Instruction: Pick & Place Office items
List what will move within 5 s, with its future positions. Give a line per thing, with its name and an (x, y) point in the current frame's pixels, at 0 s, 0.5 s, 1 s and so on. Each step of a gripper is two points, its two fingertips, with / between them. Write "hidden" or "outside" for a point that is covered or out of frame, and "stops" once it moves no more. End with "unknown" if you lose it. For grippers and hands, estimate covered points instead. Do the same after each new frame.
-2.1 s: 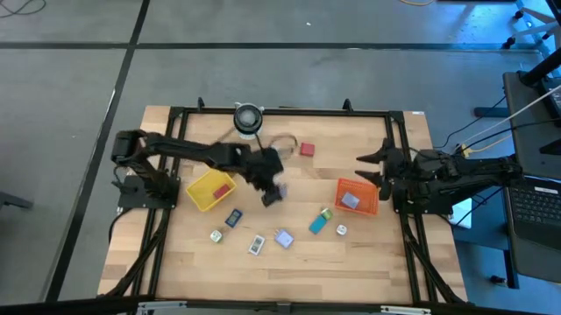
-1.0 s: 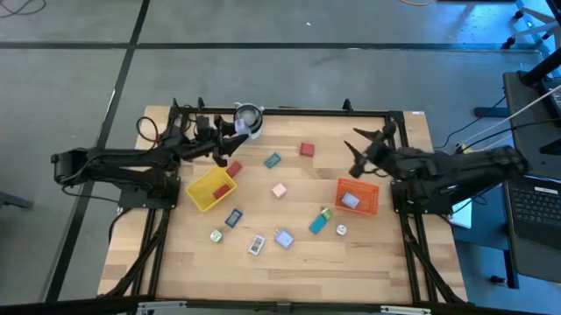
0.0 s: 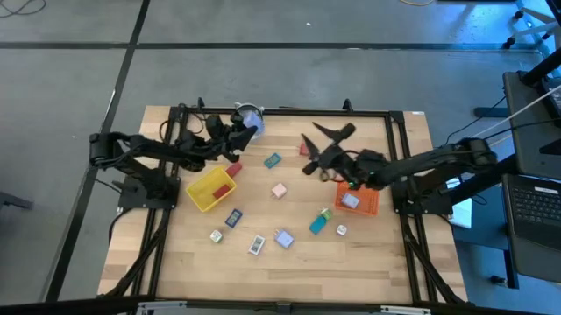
lavender charger plug: (253, 124) (262, 129) (268, 130) (272, 131) (272, 133) (273, 134) (273, 135) (273, 136) (282, 130) (335, 116) (362, 138)
robot's left gripper: (259, 117)/(258, 126) (270, 123)/(267, 132) (271, 121)/(268, 130) (279, 124)/(275, 133) (280, 127)/(276, 136) (279, 128)/(275, 137) (280, 128)/(275, 137) (280, 129)/(275, 139) (279, 125)/(274, 136) (259, 116)/(253, 128) (231, 123)/(232, 133)
robot's right gripper: (302, 134)/(313, 123) (280, 134)/(290, 122) (274, 145)/(282, 132) (272, 141)/(284, 125) (264, 133)/(275, 120) (267, 131)/(274, 123) (269, 131)/(275, 124) (271, 132)/(276, 125) (279, 125)/(285, 118) (327, 119)/(333, 112) (365, 144)/(370, 139)

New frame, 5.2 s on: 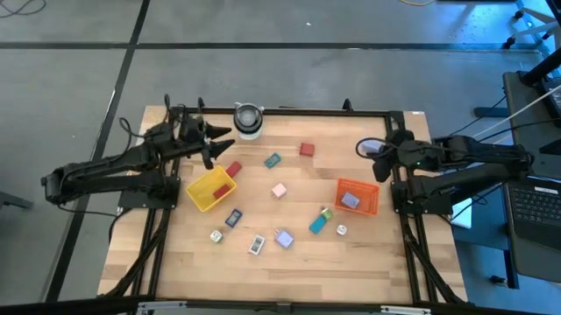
lavender charger plug: (373, 147) (367, 164) (360, 181) (356, 191) stops
robot's left gripper: (232, 130)/(235, 140) (234, 140)/(237, 151) stops
robot's right gripper: (368, 154)/(372, 150) (364, 179)/(368, 175) (353, 198)/(357, 194) (354, 200)/(358, 196) (355, 199)/(361, 192) (355, 198)/(361, 191) (351, 191)/(360, 182) (348, 206)/(354, 195) (352, 228)/(357, 217) (344, 234)/(351, 223) (342, 233)/(350, 221)

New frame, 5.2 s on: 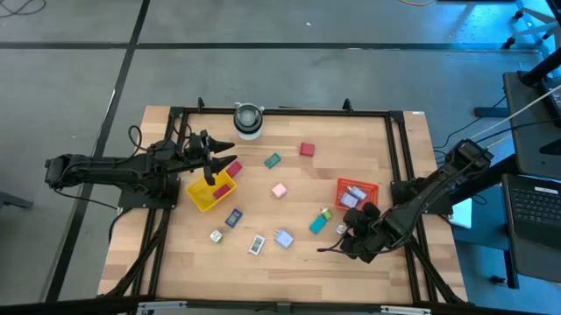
white die: (342, 230) (342, 230) (342, 230) (342, 230) (342, 230) (344, 222) (351, 203) (353, 197) (354, 194) (354, 192) (353, 189)
robot's right gripper: (342, 234)/(349, 223) (339, 234)/(346, 223) (338, 235)/(345, 224) (337, 235)/(344, 225) (338, 234)/(342, 228) (336, 232)/(340, 226) (344, 208)/(348, 202) (352, 195)/(355, 189) (351, 198)/(353, 194) (350, 195)/(352, 191) (345, 193)/(348, 189)

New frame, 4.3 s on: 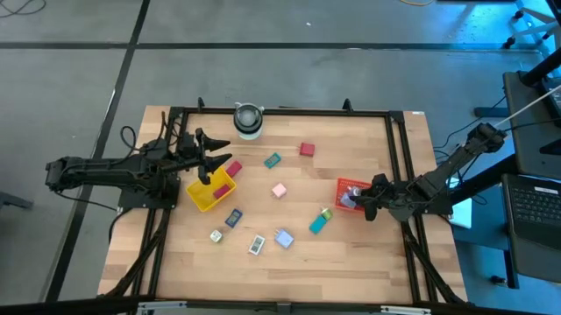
white die: (354, 192) (354, 191) (352, 186) (349, 194) (345, 204) (345, 203) hidden hidden hidden hidden hidden
robot's right gripper: (350, 197)/(353, 193) (348, 193)/(351, 190) (345, 192)/(348, 189) (343, 194)/(346, 188) (342, 193)/(346, 184) (346, 182)/(352, 174) (326, 209)/(333, 200) (326, 222)/(333, 212) (329, 218)/(337, 208) (328, 216)/(335, 206) (323, 218)/(330, 209)

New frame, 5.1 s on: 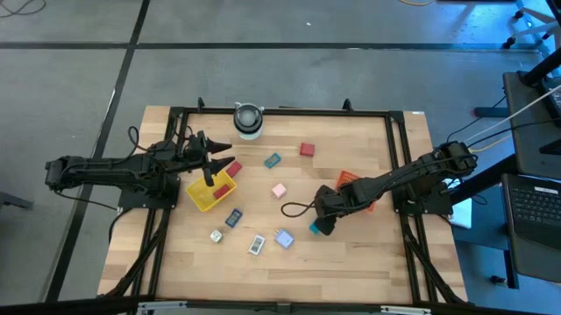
green and white die: hidden hidden hidden hidden hidden hidden hidden (357, 173) (361, 186) hidden hidden
robot's right gripper: (322, 218)/(329, 209) (323, 218)/(329, 209) (323, 219)/(329, 210) (324, 218)/(328, 213) (325, 215)/(329, 210) (323, 200)/(326, 194) (344, 180)/(348, 175) (359, 176)/(362, 171) (361, 190)/(364, 185) (363, 197)/(366, 193) (362, 198)/(365, 195)

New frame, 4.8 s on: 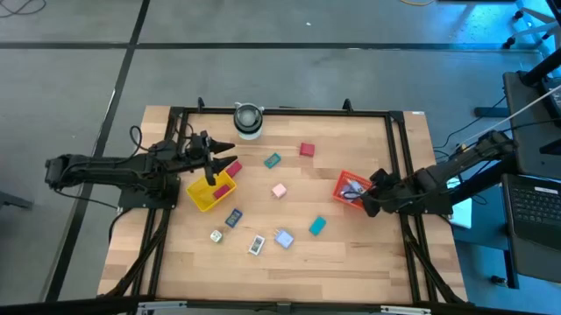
robot's right gripper: (362, 197)/(366, 193) (361, 199)/(366, 194) (360, 201)/(367, 195) (358, 201)/(364, 193) (346, 202)/(346, 188) (336, 223)/(332, 210) (328, 226)/(321, 214) (325, 226)/(317, 212) (322, 230)/(314, 216) (321, 233)/(313, 220) (320, 230)/(315, 223)

